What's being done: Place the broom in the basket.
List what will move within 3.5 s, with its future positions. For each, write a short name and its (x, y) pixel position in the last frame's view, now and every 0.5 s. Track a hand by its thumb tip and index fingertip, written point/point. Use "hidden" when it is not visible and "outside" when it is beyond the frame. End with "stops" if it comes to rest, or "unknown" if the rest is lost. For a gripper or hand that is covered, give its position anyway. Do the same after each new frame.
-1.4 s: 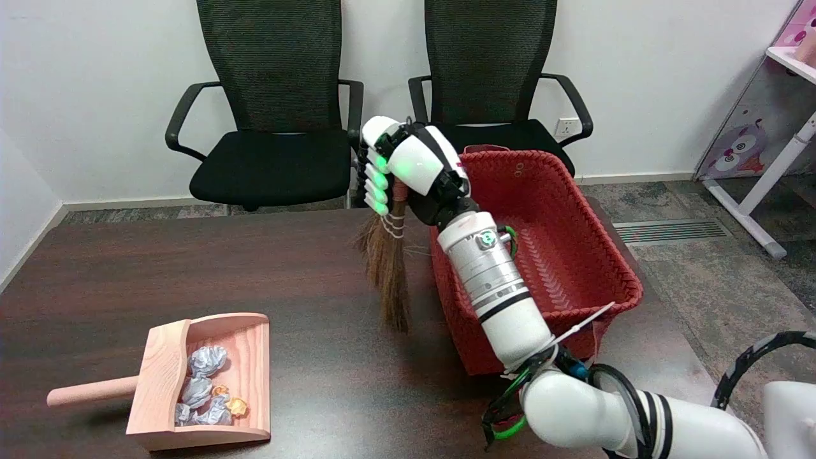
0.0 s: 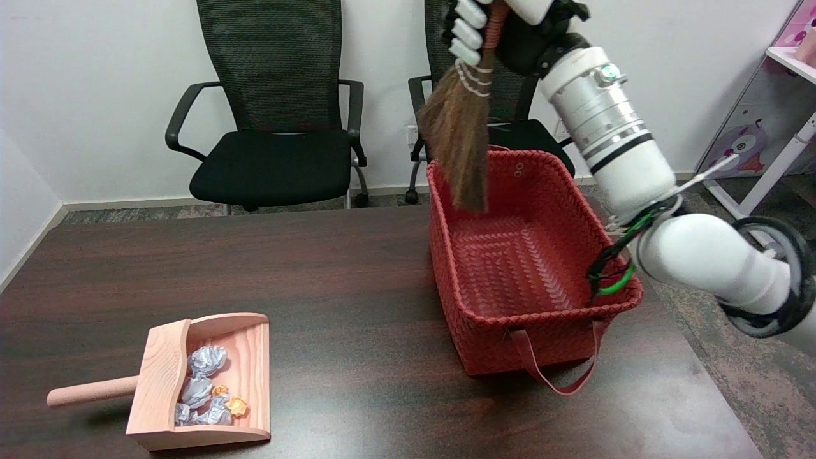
brown straw hand broom: (464, 110) (481, 155) (498, 200) (515, 245) (501, 259) (477, 264) (463, 260) (462, 258)
white robot hand: outside outside outside (527, 166)/(498, 176) (507, 177)/(478, 196) (470, 183)/(444, 211) (417, 177)/(407, 218) (394, 145)/(411, 190)

